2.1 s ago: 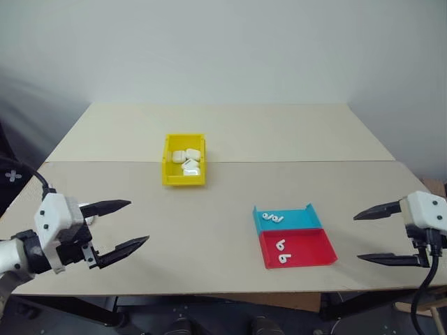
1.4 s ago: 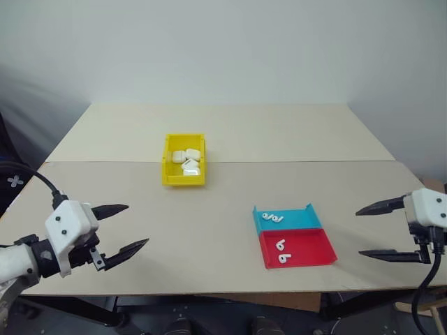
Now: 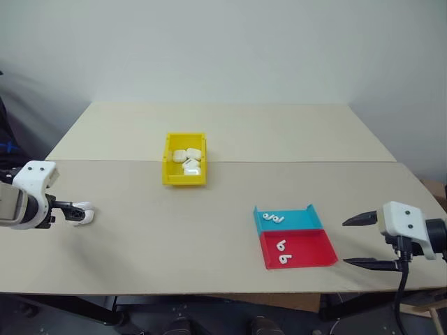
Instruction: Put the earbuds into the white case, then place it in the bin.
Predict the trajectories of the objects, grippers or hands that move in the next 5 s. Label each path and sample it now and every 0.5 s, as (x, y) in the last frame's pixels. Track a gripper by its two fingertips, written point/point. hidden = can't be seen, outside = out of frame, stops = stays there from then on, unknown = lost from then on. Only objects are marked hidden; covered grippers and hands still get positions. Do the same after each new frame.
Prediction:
white earbud charging case: (82, 213) (82, 213) (82, 213) (83, 213) (89, 205) (131, 176) (189, 190) (207, 205) (211, 210) stops
left gripper: (75, 207)/(85, 216) (81, 205)/(91, 216) (89, 204)/(99, 217) (87, 205)/(98, 218) (89, 199)/(102, 211) (126, 173)/(144, 188) (182, 184)/(203, 202) (199, 197)/(222, 217) (204, 202)/(226, 223) stops
right gripper: (342, 224)/(342, 260) (342, 222)/(341, 256) (342, 221)/(341, 255) (342, 220)/(340, 253) (343, 218)/(340, 252) (342, 214)/(342, 249) (324, 215)/(332, 254) (300, 226)/(313, 262) (287, 239)/(293, 268) (281, 246)/(289, 268) (281, 250)/(287, 265)

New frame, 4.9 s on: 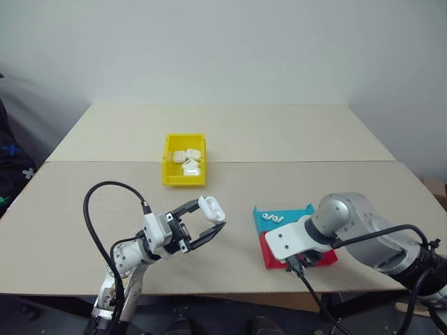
white earbud charging case: (212, 209) (213, 210) (213, 211) (214, 211) (216, 206) (219, 199) (233, 196) (238, 200) (239, 201) stops
white earbud: hidden hidden hidden hidden hidden (275, 201) (262, 150) (248, 168) (243, 184) (242, 187) (242, 190)
left gripper: (204, 201)/(226, 222) (205, 202)/(227, 223) (205, 202)/(227, 223) (206, 203)/(227, 224) (208, 198)/(231, 219) (211, 191)/(235, 212) (225, 188)/(251, 214) (229, 191)/(255, 220) (229, 192)/(256, 222) stops
right gripper: (281, 249)/(287, 266) (281, 251)/(286, 264) (281, 253)/(284, 262) (281, 253)/(284, 262) (278, 228)/(279, 237) (274, 195)/(273, 207) (257, 143)/(255, 157) (243, 161)/(242, 176) (238, 176)/(238, 192) (237, 180)/(237, 195) (238, 182)/(237, 198)

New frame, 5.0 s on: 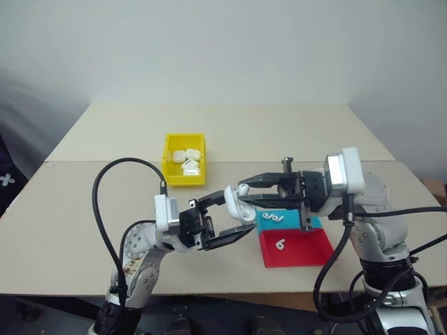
white earbud charging case: (240, 204) (240, 207) (198, 225) (198, 226) (200, 226) (202, 227) (204, 227) (205, 224) (212, 212) (235, 194) (250, 186)
white earbud: (242, 190) (242, 198) (197, 217) (197, 218) (200, 218) (201, 219) (203, 219) (204, 216) (212, 203) (235, 185) (250, 178)
white earbud: (267, 216) hidden (267, 216) (267, 216) (267, 216) (267, 216) (267, 216) (267, 212) (272, 183) (281, 147) (252, 174)
left gripper: (231, 194)/(256, 225) (233, 198)/(256, 228) (190, 217)/(210, 240) (190, 218)/(212, 239) (193, 218)/(216, 239) (194, 219)/(216, 240) (195, 220)/(217, 240) (197, 216)/(219, 237) (204, 204)/(227, 227) (226, 185)/(250, 213) (241, 179)/(266, 207)
right gripper: (238, 182)/(237, 198) (245, 178)/(246, 210) (273, 185)/(277, 206) (268, 198)/(275, 218) (264, 206)/(269, 220) (264, 210)/(269, 221) (264, 212)/(268, 221) (265, 208)/(267, 216) (270, 178)/(270, 187) (280, 141)/(277, 151) (252, 168)/(248, 178)

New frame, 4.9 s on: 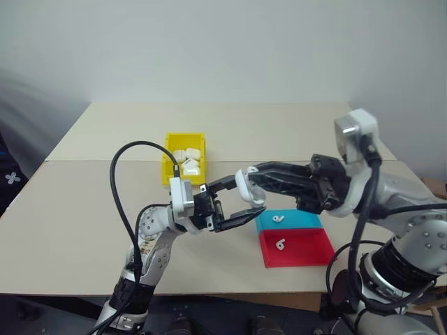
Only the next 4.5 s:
white earbud charging case: (251, 186) (248, 187) (246, 187) (250, 190) (256, 193) (256, 185) (250, 164) (233, 161) (212, 163) (195, 165)
white earbud: (251, 172) (252, 180) (253, 188) (256, 194) (261, 197) (263, 199) hidden hidden hidden hidden
left gripper: (242, 179)/(266, 207) (240, 179)/(264, 206) (237, 179)/(262, 205) (241, 181)/(264, 206) (245, 183)/(268, 208) (245, 176)/(267, 199) (240, 155)/(261, 177) (225, 149)/(247, 167) (208, 146)/(232, 160) (190, 151)/(213, 166)
right gripper: (251, 167)/(248, 177) (252, 174)/(248, 184) (252, 182)/(249, 192) (244, 184)/(242, 194) (236, 185)/(235, 192) (243, 171)/(244, 176) (270, 134)/(270, 137) (278, 144)/(278, 147) (280, 166)/(280, 168) (291, 195)/(291, 198)

